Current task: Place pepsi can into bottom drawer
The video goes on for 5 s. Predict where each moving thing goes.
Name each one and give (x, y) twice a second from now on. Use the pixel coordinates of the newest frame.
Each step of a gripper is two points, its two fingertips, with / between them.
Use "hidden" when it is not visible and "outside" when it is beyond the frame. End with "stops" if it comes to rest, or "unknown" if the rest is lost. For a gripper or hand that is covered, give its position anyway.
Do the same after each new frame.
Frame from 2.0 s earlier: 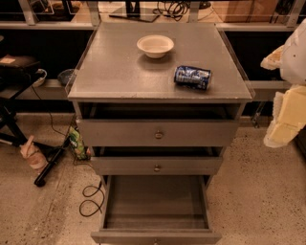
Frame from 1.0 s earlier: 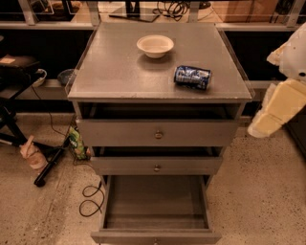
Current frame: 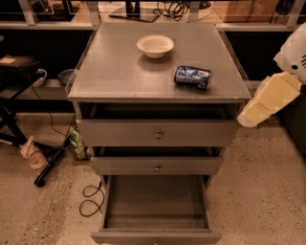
robot gripper with yellow fingers: (242, 122)/(275, 59) (242, 122)/(275, 56) (233, 112)/(264, 47) (218, 100)/(245, 42) (207, 91)/(231, 41) (198, 89)/(218, 47) (197, 89)/(218, 47) (193, 87)/(213, 50) (188, 85)/(209, 52) (186, 84)/(205, 56) (187, 83)/(203, 60)

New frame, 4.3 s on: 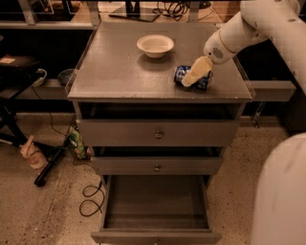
blue pepsi can: (193, 78) (193, 76) (193, 75) (193, 75) (193, 75) (189, 69) (192, 63) (198, 58) (199, 57) (201, 52) (209, 42)
robot gripper with yellow fingers: (185, 84)/(206, 54) (186, 83)/(203, 59) (188, 83)/(201, 63) (189, 82)/(200, 66) (188, 83)/(199, 67) (186, 77)/(196, 60) (190, 73)/(198, 53) (197, 69)/(203, 46) (198, 68)/(204, 44) (199, 64)/(207, 39) (205, 56)/(218, 30)

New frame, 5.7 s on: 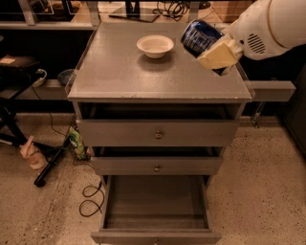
blue pepsi can: (207, 47) (208, 49) (208, 61) (209, 78) (208, 88) (207, 93) (203, 101) (200, 114) (198, 126) (197, 136) (195, 143)
robot gripper with yellow fingers: (200, 61)/(218, 38) (201, 63)/(218, 40) (200, 75)/(218, 53) (199, 92)/(217, 72) (198, 100)/(217, 81) (198, 104)/(216, 85) (195, 112)/(213, 93) (192, 124)/(210, 105) (190, 136)/(207, 117) (189, 145)/(205, 127) (188, 152)/(203, 134)

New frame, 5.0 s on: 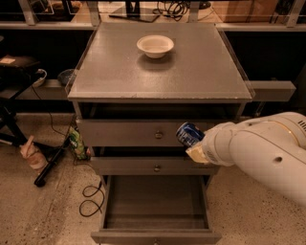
blue pepsi can: (195, 143) (196, 149) (196, 159) (194, 171) (193, 179) (193, 184) (192, 189) (193, 193) (193, 197) (191, 199) (190, 201)
robot gripper with yellow fingers: (188, 152)/(203, 134) (189, 157)/(204, 141) (188, 167)/(203, 151) (186, 178)/(202, 164) (185, 185)/(201, 172) (185, 190)/(201, 178) (185, 195)/(200, 184) (185, 198)/(200, 188) (185, 201)/(200, 192) (183, 203)/(198, 195) (183, 206)/(197, 199)

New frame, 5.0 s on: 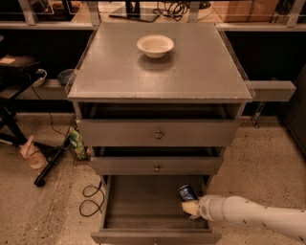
blue pepsi can: (190, 201) (191, 203) (191, 204) (191, 205) (191, 204) (191, 204) (190, 203) (188, 205) (188, 207) stops
robot gripper with yellow fingers: (183, 206)/(197, 199) (183, 206)/(197, 200) (184, 207)/(197, 201) (184, 207)/(197, 202) (184, 207)/(197, 202) (184, 206)/(197, 202) (183, 204)/(196, 201) (182, 205)/(195, 203) (182, 207)/(195, 205) stops

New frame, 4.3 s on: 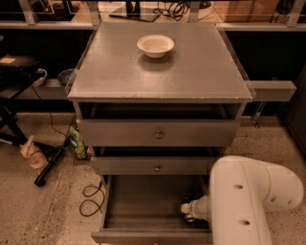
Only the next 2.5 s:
blue pepsi can: (188, 208) (189, 208) (189, 209) (189, 209) (189, 212) (190, 216)
robot gripper with yellow fingers: (182, 208)/(195, 206) (182, 209)/(195, 206) (182, 209)/(195, 206) (182, 209)/(195, 207) (181, 210)/(196, 207) (174, 209)/(200, 205)

